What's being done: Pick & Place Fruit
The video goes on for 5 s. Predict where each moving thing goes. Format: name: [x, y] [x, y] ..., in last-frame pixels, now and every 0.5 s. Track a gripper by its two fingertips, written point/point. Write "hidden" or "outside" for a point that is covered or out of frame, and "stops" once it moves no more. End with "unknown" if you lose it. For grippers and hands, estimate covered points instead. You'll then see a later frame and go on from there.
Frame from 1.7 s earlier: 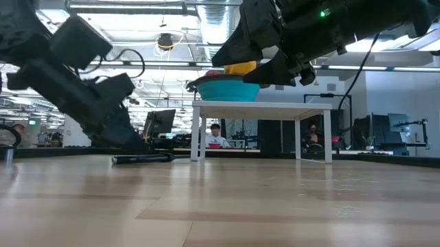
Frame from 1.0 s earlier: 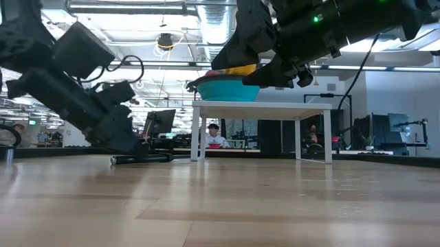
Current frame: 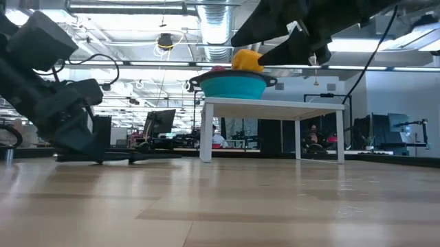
black knife: [117, 157] [104, 155] [103, 157] [101, 159] [100, 161] [100, 161] [100, 161] [100, 161] [100, 161] [170, 122] [240, 84]
robot's left gripper: [98, 165]/[99, 164] [80, 161]/[75, 159] [85, 158]/[80, 155] [85, 163]/[76, 159] [102, 127]/[85, 108] [120, 73]/[96, 53] [121, 71]/[97, 50] [114, 84]/[88, 73] [85, 157]/[73, 157] [87, 162]/[83, 161] [203, 96]/[204, 93]
robot's right gripper: [234, 42]/[258, 62] [213, 93]/[233, 96] [214, 89]/[216, 89] [212, 96]/[212, 96] [212, 102]/[212, 102] [214, 104]/[214, 104] [217, 107]/[217, 107] [202, 87]/[202, 87] [273, 116]/[273, 116] [342, 111]/[342, 111] [375, 112]/[375, 112]

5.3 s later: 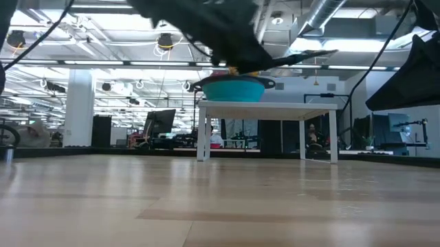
black knife: [282, 61] [276, 77] [273, 86] [269, 93] [264, 99] [261, 101] stops
robot's left gripper: [265, 69]/[270, 67] [269, 83]/[275, 83] [265, 85]/[270, 86] [259, 96]/[264, 97] [254, 97]/[260, 98] [248, 97]/[259, 100] [251, 85]/[261, 87] [233, 46]/[235, 38] [132, 33]/[123, 19] [118, 46]/[107, 32] [114, 55]/[113, 54]
robot's right gripper: [371, 109]/[371, 109] [366, 104]/[366, 104] [362, 104]/[362, 105] [362, 104]/[362, 104] [362, 104]/[362, 104] [361, 104]/[361, 104] [361, 104]/[361, 104] [360, 104]/[360, 104] [318, 110]/[318, 110] [294, 114]/[294, 114] [290, 119]/[290, 119]

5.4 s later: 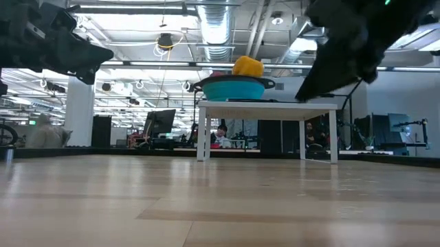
robot's left gripper: [112, 57]/[112, 56] [113, 56]/[113, 56] [113, 55]/[113, 55] [113, 54]/[113, 54] [113, 53]/[113, 53] [113, 52]/[113, 52] [113, 53]/[113, 53] [114, 52]/[114, 52] [114, 51]/[114, 51] [109, 54]/[109, 54] [103, 49]/[102, 49]
robot's right gripper: [296, 105]/[296, 105] [310, 47]/[310, 47] [312, 47]/[312, 47] [316, 37]/[316, 37] [332, 41]/[332, 41] [348, 54]/[348, 54] [361, 51]/[361, 51] stops

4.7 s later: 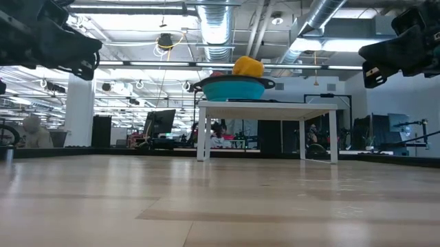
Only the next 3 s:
robot's left gripper: [100, 47]/[100, 47] [103, 51]/[103, 51] [104, 57]/[104, 57] stops

